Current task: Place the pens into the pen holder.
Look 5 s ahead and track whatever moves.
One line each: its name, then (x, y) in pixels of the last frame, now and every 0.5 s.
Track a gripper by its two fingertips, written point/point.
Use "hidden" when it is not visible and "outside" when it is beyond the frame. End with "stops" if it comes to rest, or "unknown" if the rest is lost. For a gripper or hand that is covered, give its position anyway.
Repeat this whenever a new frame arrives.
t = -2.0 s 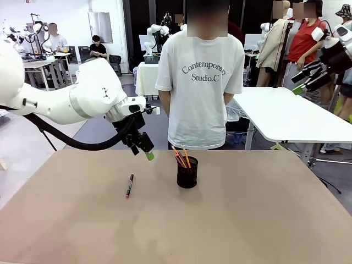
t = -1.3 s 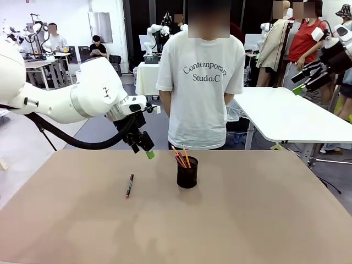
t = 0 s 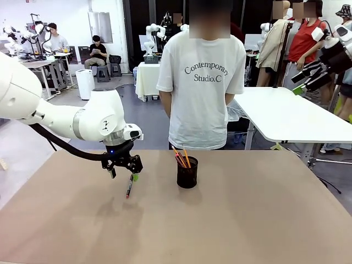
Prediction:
black marker pen with red ends: (130, 186) (130, 186) (130, 186) (130, 186) (130, 186) (130, 186) (131, 185) (135, 172) (140, 156) (143, 145) (148, 140)
robot's left gripper: (136, 179)/(116, 176) (138, 176)/(118, 173) (145, 176)/(125, 174) (144, 178)/(124, 177) (143, 181)/(124, 180) (139, 181)/(130, 181) (135, 181)/(132, 181) (144, 165)/(142, 165) (148, 150)/(146, 151) (152, 130)/(152, 131) (154, 128)/(154, 129)

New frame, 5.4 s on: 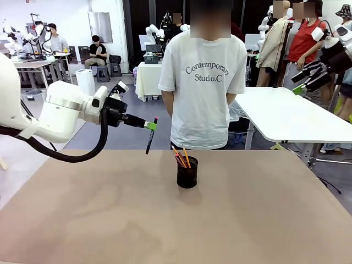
black marker pen with red ends: (152, 135) (166, 135) (180, 142) (185, 145) (188, 145) (191, 151) (192, 162) (193, 168) stops
robot's left gripper: (157, 127)/(157, 128) (166, 127)/(167, 127) (184, 137)/(185, 135) (190, 136)/(190, 135) (192, 138)/(192, 137) (191, 140)/(192, 137) (187, 143)/(191, 135) (184, 143)/(189, 134) (185, 144)/(190, 135) (161, 144)/(170, 136) (117, 122)/(129, 116)

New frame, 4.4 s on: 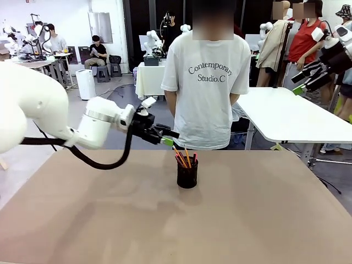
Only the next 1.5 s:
robot's left gripper: (170, 144)/(177, 136) (123, 128)/(136, 121) (98, 100)/(104, 96) (77, 95)/(78, 86)

